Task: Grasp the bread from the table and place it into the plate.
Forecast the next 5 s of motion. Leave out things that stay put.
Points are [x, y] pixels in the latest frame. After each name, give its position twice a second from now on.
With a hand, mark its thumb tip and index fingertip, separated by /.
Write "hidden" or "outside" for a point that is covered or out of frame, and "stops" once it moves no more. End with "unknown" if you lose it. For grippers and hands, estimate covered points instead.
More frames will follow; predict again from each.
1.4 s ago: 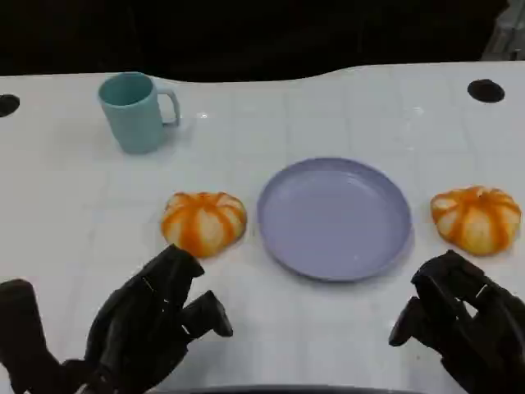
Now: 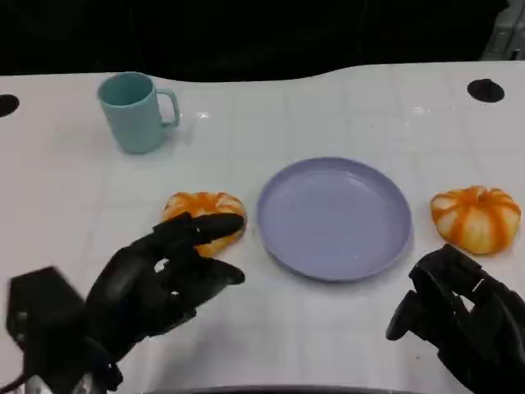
orange striped bread roll: [203, 224] [203, 224] [203, 224] [203, 224] [203, 224] [205, 226] [207, 228] [204, 202] [234, 153] [293, 149] [323, 177]
hand on the left: [240, 277]/[241, 221] [217, 286]/[237, 201] [203, 281]/[232, 188] [198, 263]/[226, 187] [197, 250]/[223, 188] [199, 249]/[224, 193] [202, 249]/[223, 201] [204, 227]/[217, 184] [232, 185]/[243, 140] [286, 178]/[302, 133] [316, 200]/[332, 159]
hand on the right: [391, 336]/[413, 275] [391, 335]/[413, 274] [390, 333]/[413, 272] [390, 334]/[413, 273] [391, 337]/[413, 277] [392, 340]/[414, 279] [393, 342]/[415, 280] [393, 343]/[415, 281] [393, 343]/[416, 281] [393, 346]/[415, 284] [392, 348]/[414, 286]

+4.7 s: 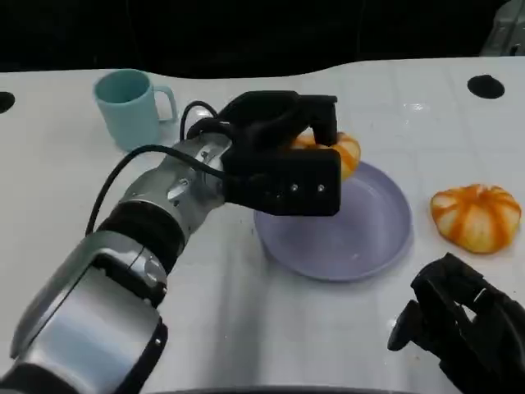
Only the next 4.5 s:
orange striped bread roll: [318, 160] [326, 189] [326, 211] [325, 228] [324, 238] stops
hand on the left: [310, 185]/[327, 143] [320, 209]/[336, 169] [324, 221]/[343, 173] [332, 217]/[349, 155] [336, 188]/[345, 118] [303, 165]/[302, 115] [264, 229]/[240, 170] [243, 299]/[208, 241] [235, 328]/[199, 269] [235, 333]/[201, 273]

